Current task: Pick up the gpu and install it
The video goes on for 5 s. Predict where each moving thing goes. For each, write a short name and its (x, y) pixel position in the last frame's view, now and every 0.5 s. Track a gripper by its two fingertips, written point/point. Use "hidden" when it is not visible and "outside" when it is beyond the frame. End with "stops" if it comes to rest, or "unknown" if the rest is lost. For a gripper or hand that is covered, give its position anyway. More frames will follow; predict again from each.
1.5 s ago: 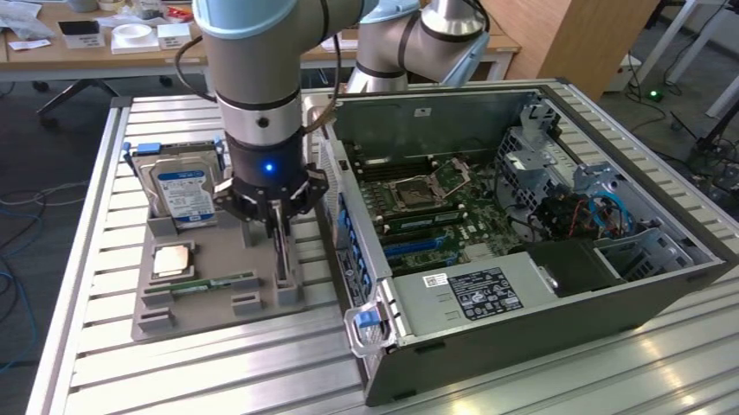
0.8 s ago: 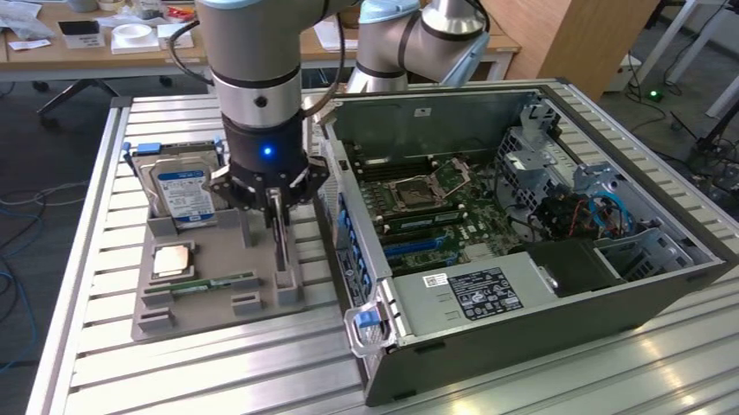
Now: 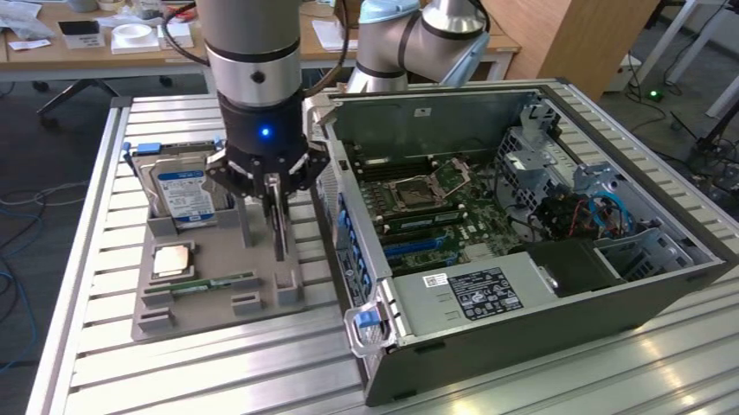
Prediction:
graphics card: (278, 218) (277, 212) (276, 205) (276, 200) (275, 194) (275, 188) (275, 184) (274, 179) (273, 173) (273, 168) (273, 166)
gripper: (285, 211)/(271, 213) (284, 204)/(270, 206) (284, 200)/(270, 202) (283, 196)/(269, 198) (283, 191)/(268, 193) (282, 185)/(268, 186) (282, 182)/(267, 183) (282, 177)/(267, 178) (281, 171)/(266, 173) (281, 166)/(265, 168) (280, 164)/(265, 165)

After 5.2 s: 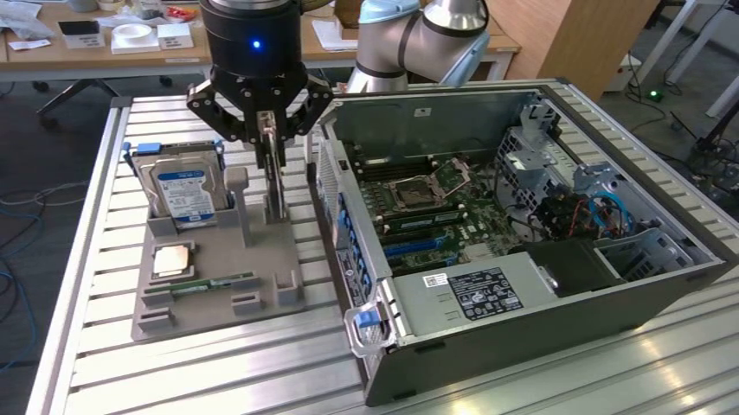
graphics card: (273, 165) (272, 163) (272, 161) (271, 158) (271, 152) (270, 150) (271, 150) (274, 148) (279, 147) (284, 145) (287, 144)
gripper: (280, 164)/(265, 165) (280, 164)/(265, 165) (280, 162)/(265, 163) (280, 157)/(264, 159) (279, 151)/(263, 152) (279, 148)/(263, 150) (279, 148)/(263, 150) (283, 148)/(267, 149) (287, 147)/(271, 149) (291, 147)/(275, 148) (293, 147)/(277, 148)

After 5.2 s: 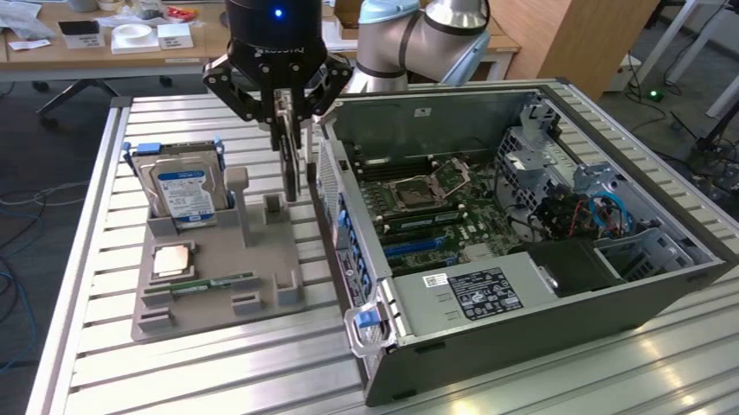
graphics card: (289, 143) (293, 142) (297, 142) (300, 141) (304, 140) (309, 139) (316, 139) (322, 138) (329, 137) (335, 136) (341, 135)
gripper: (294, 147)/(279, 148) (298, 146)/(282, 148) (302, 146)/(286, 147) (305, 145)/(290, 147) (310, 145)/(295, 146) (314, 144)/(299, 145) (318, 144)/(302, 145) (323, 142)/(308, 144) (331, 141)/(315, 142) (339, 140)/(324, 141) (346, 138)/(332, 139)

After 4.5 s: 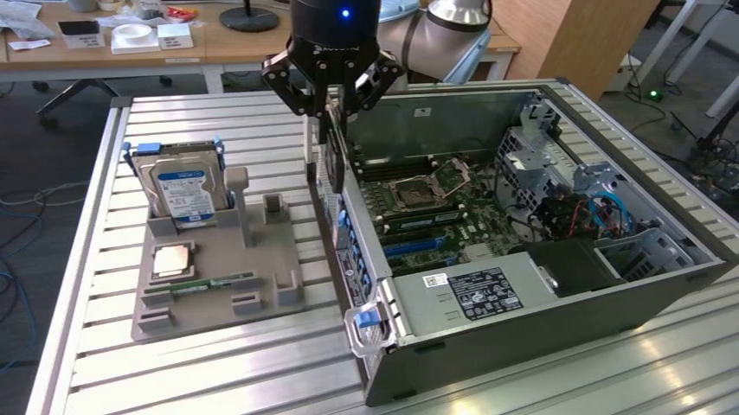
graphics card: (335, 136) (341, 135) (348, 134) (354, 133) (360, 132) (369, 131) (380, 129) (393, 127) (405, 125) (416, 124) (427, 122)
gripper: (339, 140)/(324, 141) (346, 138)/(332, 139) (353, 136)/(338, 138) (360, 135)/(345, 136) (362, 134)/(348, 135) (369, 134)/(355, 135) (379, 133)/(365, 134) (391, 131)/(377, 132) (403, 130)/(390, 130) (415, 128)/(403, 128) (428, 126)/(415, 126)

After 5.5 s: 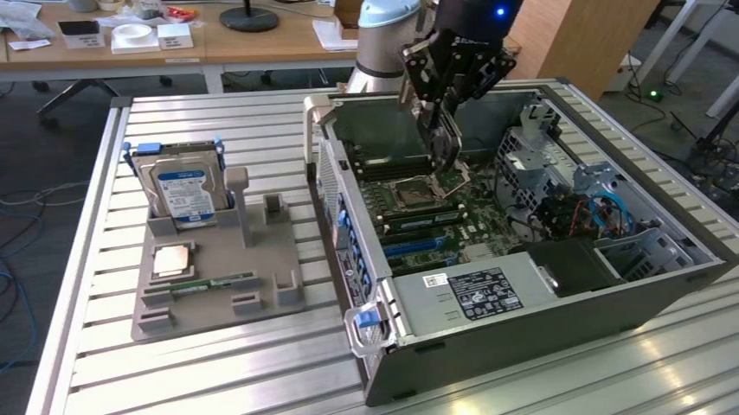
graphics card: (440, 121) (450, 120) (459, 118) (466, 117) (471, 116) (472, 116) (474, 116) (481, 115) (490, 114) (500, 112) (508, 111)
gripper: (439, 124)/(427, 125) (452, 123)/(440, 123) (461, 122)/(449, 122) (470, 121)/(458, 122) (476, 121)/(464, 121) (476, 121)/(465, 121) (478, 120)/(466, 121) (485, 120)/(473, 120) (495, 119)/(484, 119) (505, 118)/(494, 118) (515, 117)/(504, 117)

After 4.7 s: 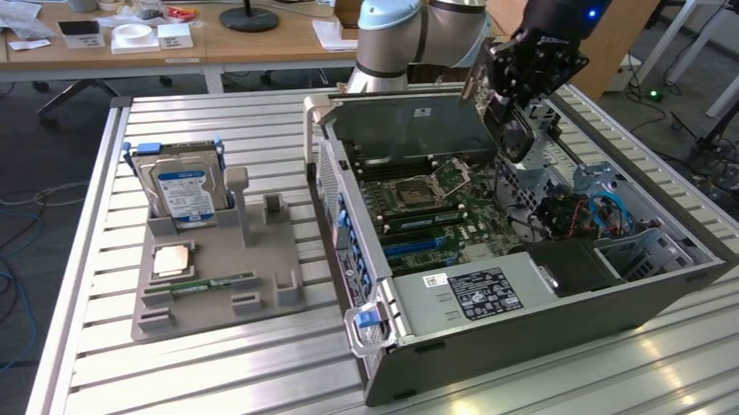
graphics card: (503, 112) (511, 111) (518, 110) (526, 109) (533, 109) (536, 108) stops
gripper: (509, 117)/(498, 118) (518, 117)/(508, 117) (525, 116)/(514, 116) (532, 115)/(522, 116) (541, 115)/(531, 115) (545, 114)/(535, 114) (546, 114)/(535, 114) (547, 114)/(536, 114) stops

